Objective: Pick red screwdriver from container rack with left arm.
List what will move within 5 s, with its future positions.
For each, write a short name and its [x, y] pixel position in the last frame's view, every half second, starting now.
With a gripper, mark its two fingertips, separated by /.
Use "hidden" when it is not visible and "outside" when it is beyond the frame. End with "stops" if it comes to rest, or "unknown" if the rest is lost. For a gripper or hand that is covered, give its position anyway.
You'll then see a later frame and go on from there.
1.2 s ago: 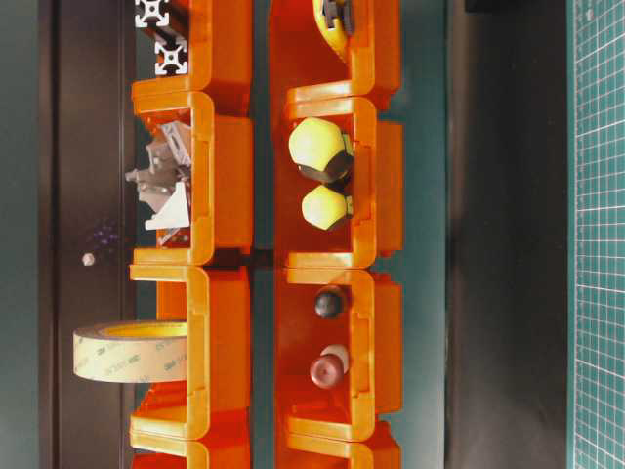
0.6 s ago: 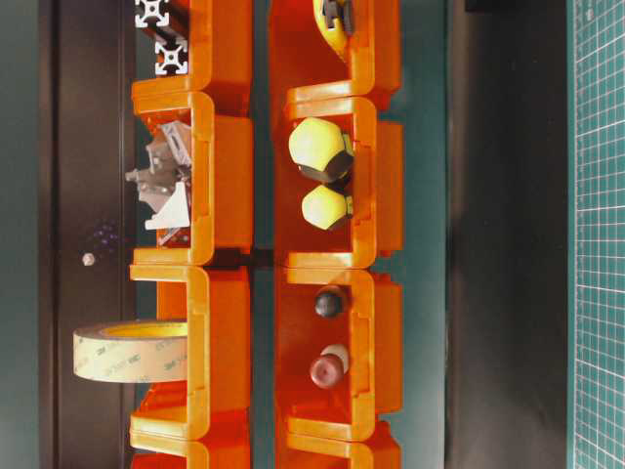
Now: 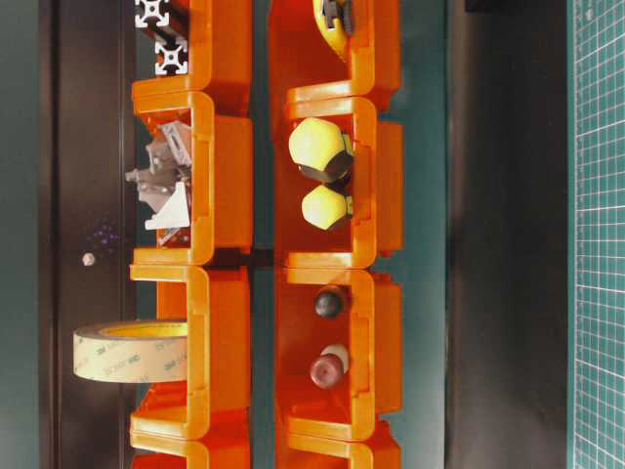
red and white screwdriver: [330, 366] [330, 366] [330, 366] [330, 366] [330, 366] [330, 365] [331, 362] [331, 360] [291, 366] [186, 373] [145, 345]
black gripper: outside outside [245, 403]/[252, 409] [288, 364]/[296, 369] [267, 347]/[323, 366] [266, 345]/[340, 369] [288, 349]/[345, 368] [311, 352]/[349, 367] [256, 364]/[290, 376] [117, 385]/[158, 408] [57, 366]/[110, 403]

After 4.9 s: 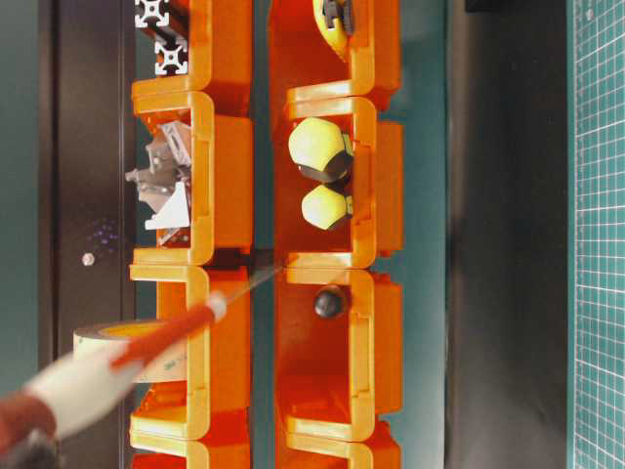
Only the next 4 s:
red and white screwdriver: [96, 379] [335, 220] [513, 273] [518, 267] [560, 221] [616, 150] [615, 143] [615, 135] [614, 131]
black gripper: [0, 403]/[47, 436] [275, 232]/[348, 282] [476, 279]/[530, 318] [482, 272]/[535, 309] [474, 262]/[559, 320] [457, 243]/[589, 331] outside outside outside

